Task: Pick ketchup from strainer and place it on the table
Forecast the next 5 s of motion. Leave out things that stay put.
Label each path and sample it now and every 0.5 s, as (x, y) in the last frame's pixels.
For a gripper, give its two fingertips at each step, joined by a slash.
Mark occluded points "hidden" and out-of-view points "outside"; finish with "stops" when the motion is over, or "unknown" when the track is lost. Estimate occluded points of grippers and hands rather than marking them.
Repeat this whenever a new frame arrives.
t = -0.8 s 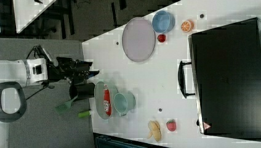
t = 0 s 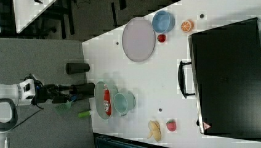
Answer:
red ketchup bottle: (107, 101) (107, 101) (107, 101) (107, 101) (107, 101) (105, 103) (103, 104) (101, 101) (116, 94) (131, 87) (144, 81)
black robot gripper: (75, 87)/(83, 96) (74, 103)/(80, 106) (87, 106)/(92, 107) (99, 107)/(103, 107) (108, 106)/(111, 107) (106, 106)/(109, 107) (104, 107)/(108, 108) (101, 105)/(105, 106) (115, 97)/(120, 99) (129, 89)/(135, 93) (138, 83)/(146, 87)

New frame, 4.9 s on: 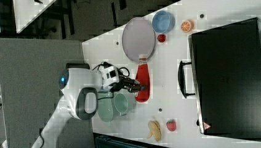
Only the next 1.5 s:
red ketchup bottle: (143, 81) (149, 82) (154, 82) (159, 82)
black robot gripper: (140, 83)/(147, 87) (134, 80)/(143, 86) (128, 76)/(139, 84) (123, 73)/(135, 82)

